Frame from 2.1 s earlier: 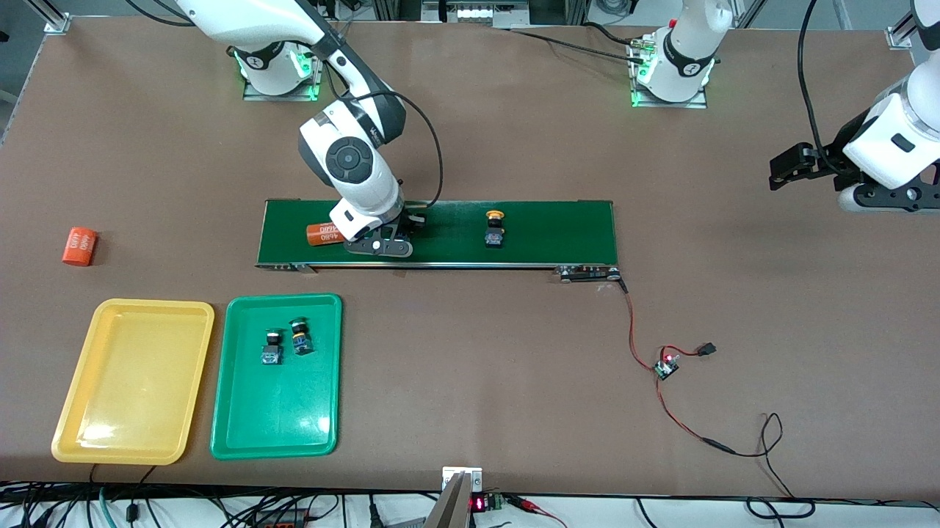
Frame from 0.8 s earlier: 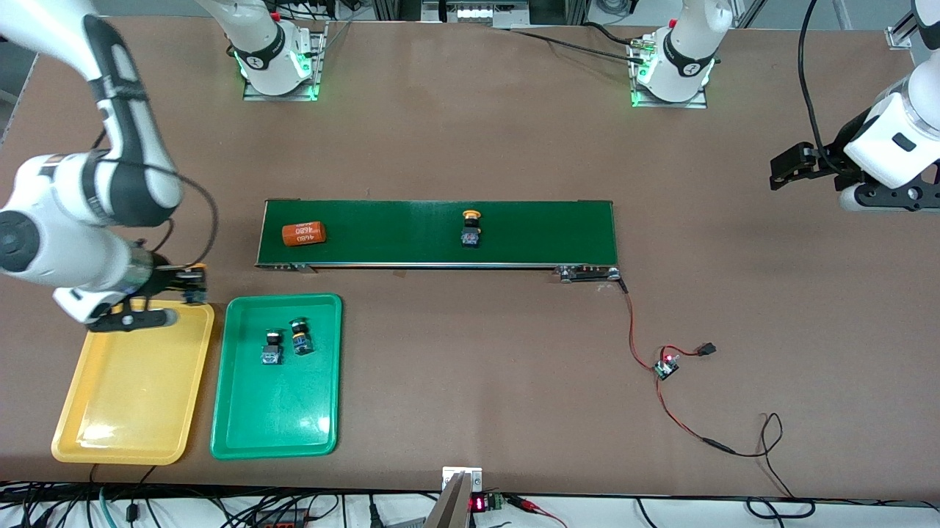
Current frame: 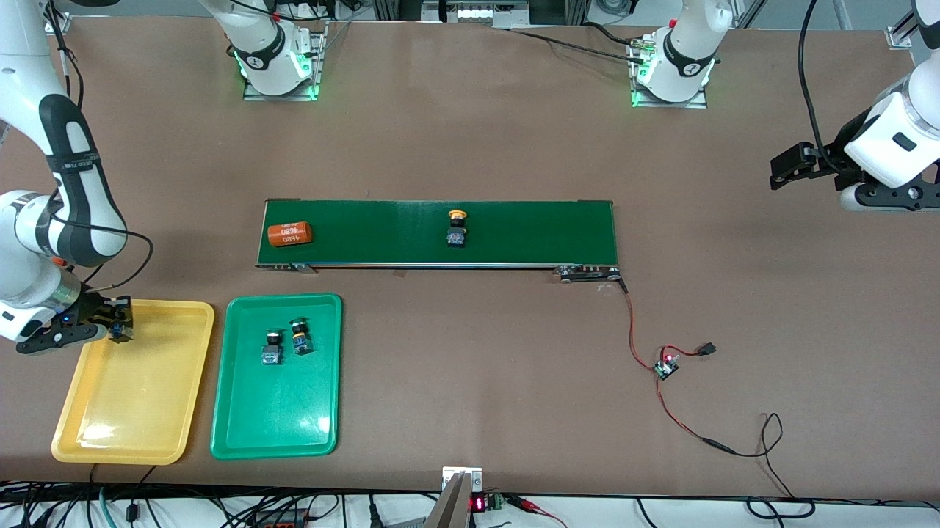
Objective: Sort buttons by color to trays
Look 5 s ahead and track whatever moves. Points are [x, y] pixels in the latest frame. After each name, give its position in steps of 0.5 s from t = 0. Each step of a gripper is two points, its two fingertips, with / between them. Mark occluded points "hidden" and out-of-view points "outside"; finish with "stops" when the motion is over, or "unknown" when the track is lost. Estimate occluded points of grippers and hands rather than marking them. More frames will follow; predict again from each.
yellow-capped push button: [457, 229] [447, 229] [438, 229] [429, 229] [421, 229] [411, 229] [402, 229] [396, 227] [395, 224] [378, 232] [341, 247]
orange cylinder: [289, 233] [280, 235] [271, 236] [259, 242] [240, 255] [222, 268] stops
robot's right gripper: [113, 326]/[129, 322] [109, 330]/[128, 325] [91, 330]/[136, 319] [148, 294]/[192, 290] [235, 250]/[278, 255] [328, 230]/[368, 237] [361, 222]/[400, 230] [359, 229]/[398, 234] [362, 231]/[399, 235] [372, 237]/[386, 238] [321, 262]/[336, 263]

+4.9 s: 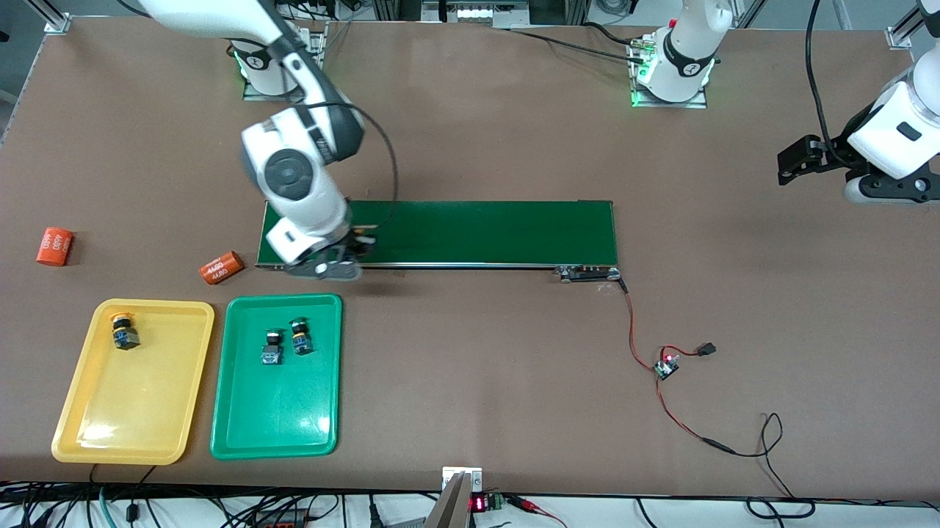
yellow-capped push button: [360, 241] [254, 278] [175, 314] [152, 336] [157, 344] stops
robot's left gripper: [782, 180]/[844, 181] [783, 179]/[845, 181] [785, 179]/[847, 181] [787, 178]/[849, 182] [788, 178]/[850, 182] [788, 178]/[850, 182] [787, 177]/[849, 181] [789, 175]/[851, 180] [789, 173]/[851, 177] [795, 171]/[857, 174] [800, 170]/[862, 172]
robot's right gripper: [341, 255]/[356, 256] [224, 290]/[240, 290] [165, 323]/[180, 321] [145, 345]/[160, 342] [136, 349]/[169, 343] [124, 331]/[171, 323] [111, 260]/[167, 254] [125, 227]/[182, 222] [137, 231]/[191, 225] [144, 232]/[197, 225] [125, 226]/[179, 222]

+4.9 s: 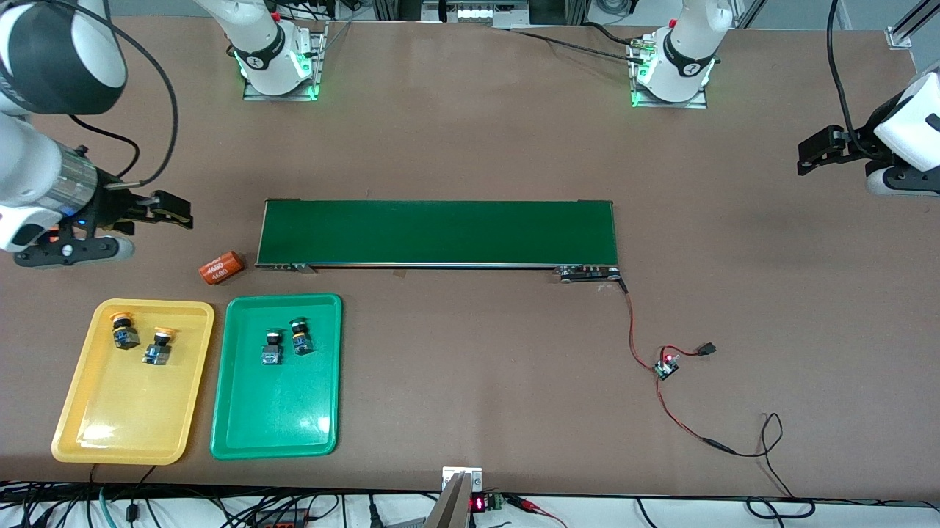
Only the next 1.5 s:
robot's right gripper: [134, 230]/[188, 224] [114, 202]/[168, 199] [121, 197]/[175, 194] [138, 196]/[192, 194]

